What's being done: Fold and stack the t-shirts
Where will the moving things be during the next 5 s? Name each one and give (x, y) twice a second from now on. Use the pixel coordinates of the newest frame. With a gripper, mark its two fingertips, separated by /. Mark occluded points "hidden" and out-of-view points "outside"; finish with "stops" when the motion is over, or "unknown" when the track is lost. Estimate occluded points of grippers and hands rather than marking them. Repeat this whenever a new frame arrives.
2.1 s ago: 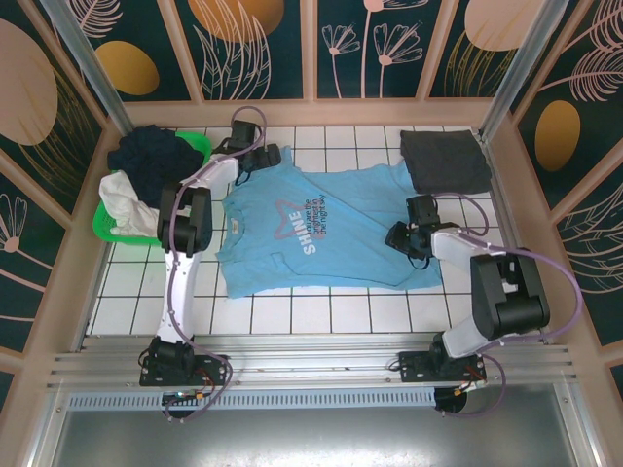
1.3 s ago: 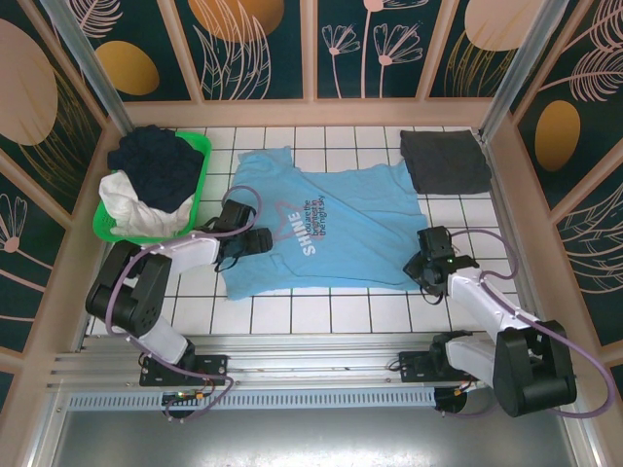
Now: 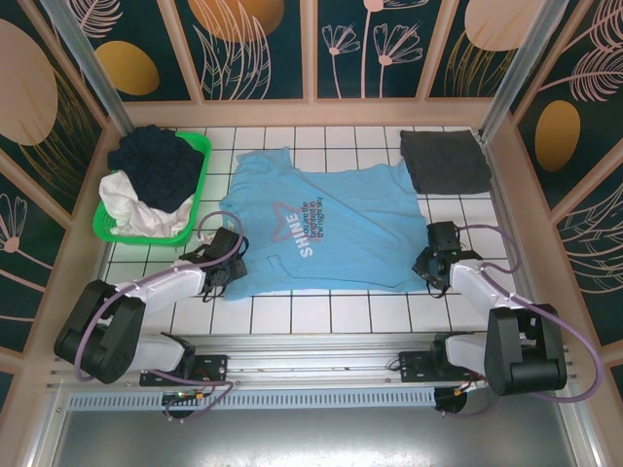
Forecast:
light blue t-shirt: (324, 230) (324, 230) (324, 230) (324, 230) (324, 230) (324, 229) (324, 228) (324, 224) stops
robot's left gripper: (225, 269)/(236, 265) (228, 267)/(235, 264) (227, 267)/(235, 264) (227, 268)/(235, 265) (226, 266)/(226, 266) (226, 256)/(226, 256) (229, 244)/(229, 244) (227, 239)/(227, 239) (224, 219)/(224, 219) (225, 211)/(225, 211) (228, 218)/(228, 218)
robot's right gripper: (422, 267)/(432, 275) (423, 268)/(432, 274) (423, 268)/(432, 275) (423, 268)/(432, 275) (423, 267)/(432, 274) (425, 264)/(435, 271) (425, 266)/(434, 272) (432, 263)/(432, 263) (438, 247)/(438, 247) (444, 241)/(452, 245) (421, 276)/(431, 283)

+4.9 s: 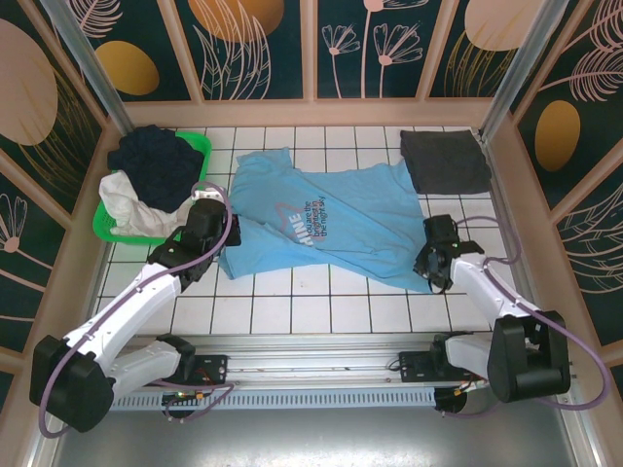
robot's right gripper: (423, 268)/(433, 274) (421, 281)/(426, 285) (431, 252)/(431, 253) (421, 275)/(428, 280) (419, 275)/(428, 280) (424, 273)/(425, 274) (422, 264)/(428, 268) (425, 277)/(434, 283) (424, 274)/(425, 275) (424, 274)/(435, 282) (426, 273)/(430, 276)

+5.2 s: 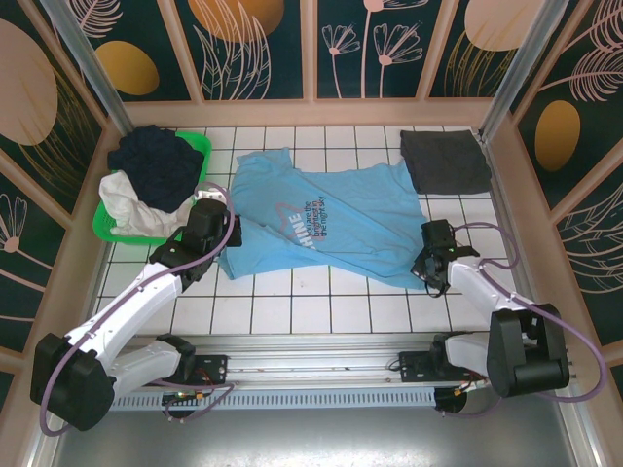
robot's left gripper: (230, 218)/(230, 218) (229, 217)/(230, 217) (234, 214)/(234, 214) (231, 201)/(231, 201) (227, 231)/(227, 231) (239, 212)/(239, 212) (237, 201)/(237, 201) (237, 206)/(237, 206) (219, 197)/(253, 198) (239, 250)/(264, 247) (226, 256)/(244, 252)
robot's right gripper: (425, 273)/(428, 275) (429, 264)/(430, 264) (435, 227)/(435, 227) (434, 214)/(434, 214) (440, 237)/(440, 237) (433, 229)/(433, 229) (435, 231)/(435, 231) (430, 228)/(430, 228) (425, 215)/(439, 224) (384, 240)/(399, 246) (405, 243)/(418, 253)

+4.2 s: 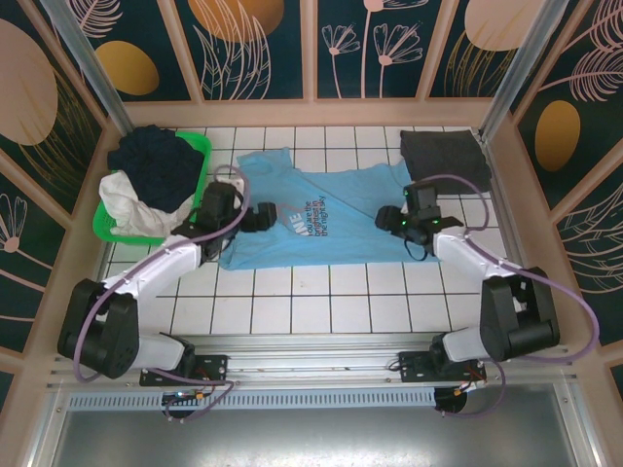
light blue t-shirt: (324, 215) (329, 218) (335, 222) (335, 226) (328, 231) (321, 236) (321, 236) (321, 236) (321, 236) (322, 237) (326, 245)
robot's left gripper: (239, 209)/(270, 208) (226, 253)/(249, 249) (243, 243)/(261, 240) (263, 261)/(277, 259) (238, 271)/(252, 268) (228, 238)/(257, 231) (230, 173)/(254, 168) (227, 177)/(244, 173) (236, 174)/(240, 173) (238, 166)/(238, 166) (231, 202)/(231, 202)
robot's right gripper: (383, 218)/(399, 224) (403, 240)/(417, 249) (389, 246)/(403, 254) (386, 244)/(401, 252) (406, 255)/(419, 264) (410, 216)/(423, 226) (396, 170)/(408, 174) (397, 175)/(408, 178) (400, 175)/(402, 176) (399, 181)/(400, 181) (431, 201)/(431, 201)

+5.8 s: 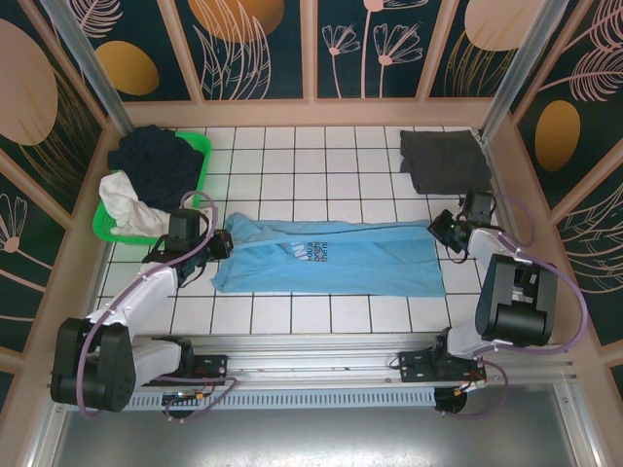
robot's left gripper: (228, 239)/(229, 239) (230, 251)/(230, 251) (233, 252)/(233, 252) (234, 253)/(234, 253) (235, 248)/(235, 248) (236, 221)/(236, 221) (244, 248)/(244, 248) (243, 237)/(243, 237) (238, 254)/(238, 254) (237, 254)/(237, 254) (244, 256)/(245, 256)
robot's right gripper: (434, 228)/(434, 229) (437, 238)/(443, 245) (424, 250)/(432, 257) (423, 254)/(431, 260) (429, 247)/(430, 247) (444, 230)/(445, 230) (440, 245)/(440, 245) (441, 240)/(441, 240) (442, 256)/(442, 257) (445, 257)/(445, 257) (429, 233)/(436, 238)

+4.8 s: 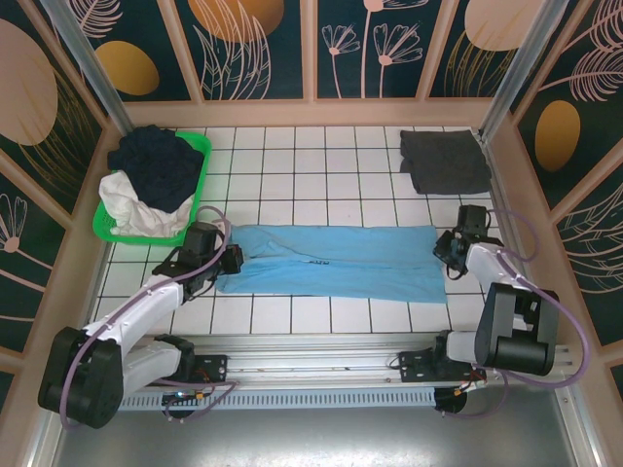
robot's left gripper: (239, 254)/(239, 254) (240, 252)/(250, 251) (260, 243)/(274, 242) (276, 251)/(276, 251) (289, 261)/(289, 261) (281, 282)/(293, 284) (278, 257)/(290, 258) (279, 293)/(290, 294) (270, 263)/(285, 263) (257, 289)/(269, 288) (265, 260)/(282, 258)
robot's right gripper: (441, 251)/(447, 256) (386, 231)/(393, 234) (380, 240)/(387, 243) (379, 236)/(385, 239) (379, 234)/(385, 237) (379, 235)/(385, 237) (374, 233)/(380, 235) (372, 225)/(378, 228) (371, 225)/(377, 227) (371, 230)/(377, 233) (375, 229)/(381, 232)

